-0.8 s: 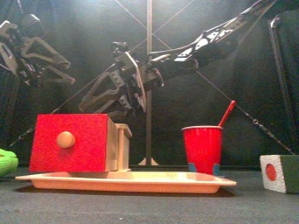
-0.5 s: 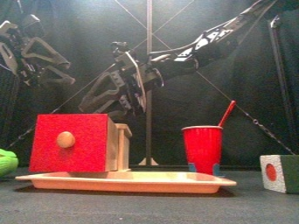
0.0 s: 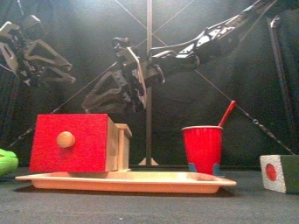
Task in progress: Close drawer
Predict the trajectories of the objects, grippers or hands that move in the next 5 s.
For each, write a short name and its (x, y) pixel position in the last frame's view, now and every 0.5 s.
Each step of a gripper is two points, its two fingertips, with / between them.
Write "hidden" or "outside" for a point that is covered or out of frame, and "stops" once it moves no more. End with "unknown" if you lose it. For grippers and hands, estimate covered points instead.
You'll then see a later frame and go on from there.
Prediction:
red wooden drawer with knob: (73, 143) (73, 143) (73, 143) (73, 143) (74, 143) (75, 144) (76, 144) (81, 146) (85, 147) (88, 148) (91, 149)
peach plastic tray: (126, 182) (126, 182) (126, 182) (126, 182) (124, 182) (122, 182) (121, 182) (118, 182) (115, 182) stops
left gripper: (71, 67)/(75, 80) (79, 77)/(78, 81) (87, 103)/(86, 106) (96, 129)/(94, 131) (99, 131)/(97, 133) (102, 134)/(99, 136) (105, 136)/(102, 138) stops
right gripper: (84, 108)/(88, 114) (100, 103)/(103, 107) (91, 105)/(95, 109) (82, 108)/(86, 111) (83, 111)/(87, 115) (83, 115)/(87, 119) (83, 119)/(87, 123) (88, 122)/(91, 125) (92, 124)/(95, 127) (95, 125)/(98, 127) (97, 124)/(100, 127)

